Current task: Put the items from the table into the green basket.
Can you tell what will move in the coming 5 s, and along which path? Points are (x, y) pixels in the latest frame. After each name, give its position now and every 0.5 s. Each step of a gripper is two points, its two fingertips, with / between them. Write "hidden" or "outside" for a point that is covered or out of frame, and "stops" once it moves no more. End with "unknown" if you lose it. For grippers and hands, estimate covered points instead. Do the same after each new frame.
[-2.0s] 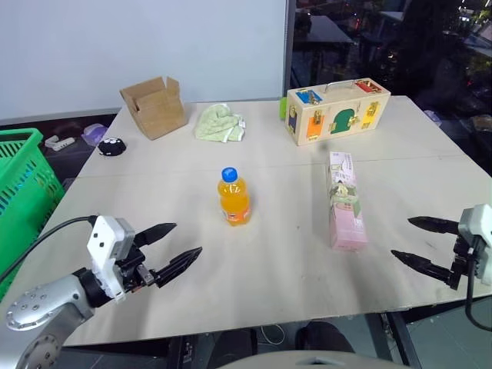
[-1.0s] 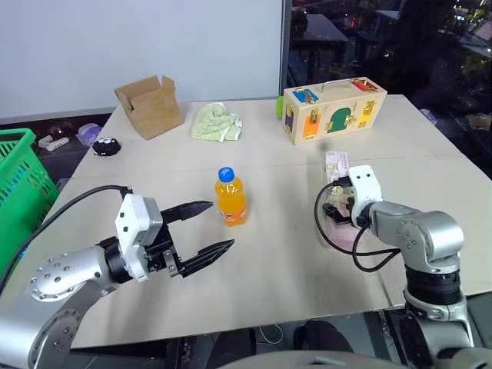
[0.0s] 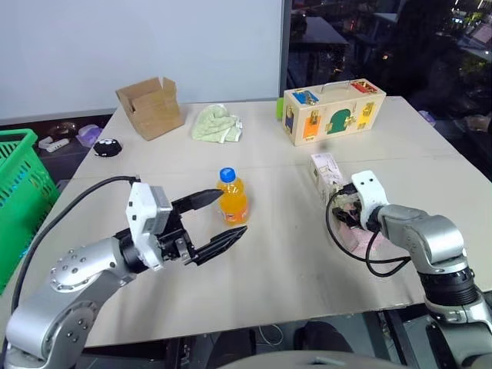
long pink illustrated box: (344, 205) (344, 200) (314, 204) (312, 204) (316, 204) (314, 206) (308, 214) (306, 213) (312, 212) (320, 212) (326, 209)
left gripper: (224, 191)/(248, 227) (230, 187)/(254, 221) (244, 161)/(264, 172) (238, 183)/(261, 200) (236, 190)/(259, 208) (237, 190)/(260, 206) (243, 195)/(263, 205) (241, 209)/(261, 223) (237, 219)/(260, 234) (236, 220)/(259, 241) (239, 224)/(260, 254)
right gripper: (352, 200)/(333, 211) (355, 196)/(339, 206) (325, 151)/(314, 158) (335, 203)/(311, 221) (334, 209)/(313, 224) (331, 203)/(316, 215) (321, 193)/(309, 205) (315, 200)/(297, 220) (317, 201)/(295, 219) (323, 204)/(302, 221) (329, 199)/(312, 214)

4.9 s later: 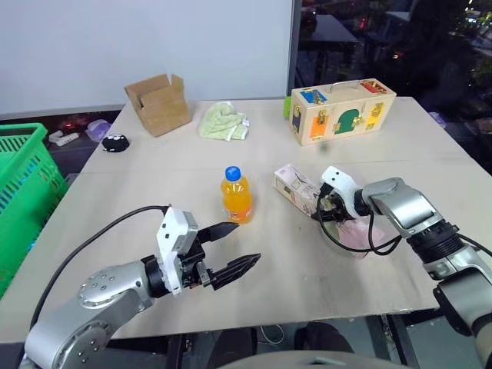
long pink illustrated box: (326, 211) (328, 203) (284, 200) (269, 198) (190, 188) (86, 180) hidden (2, 178) hidden hidden hidden
orange drink bottle with blue cap: (238, 197) (234, 197) (227, 198) (224, 199) (239, 195) (280, 193) (294, 193) (282, 193) (258, 196) (233, 200) (214, 204)
left gripper: (239, 224)/(261, 254) (238, 223)/(260, 250) (256, 181)/(281, 190) (254, 174)/(279, 181) (189, 168)/(208, 170) (73, 154)/(85, 154) outside outside outside outside (212, 194)/(237, 214)
right gripper: (329, 201)/(311, 216) (331, 191)/(314, 206) (293, 198)/(275, 214) (281, 199)/(264, 220) (254, 168)/(252, 206) (217, 147)/(211, 187) (204, 110)/(187, 145) (208, 107)/(188, 142) (247, 132)/(228, 168) (294, 162)/(276, 199) (321, 182)/(304, 219)

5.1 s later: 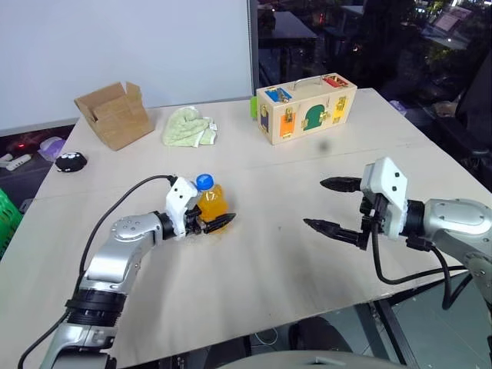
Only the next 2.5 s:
long pink illustrated box: hidden hidden hidden (2, 178) (14, 157) (8, 174)
orange drink bottle with blue cap: (212, 204) (192, 190) (14, 104) hidden hidden hidden
left gripper: (211, 194)/(236, 214) (198, 178)/(223, 194) (4, 79)/(21, 74) outside outside outside
right gripper: (320, 182)/(303, 220) (300, 178)/(287, 219) (200, 118)/(186, 172) (171, 110)/(159, 168) (172, 117)/(168, 173) (193, 118)/(181, 171)

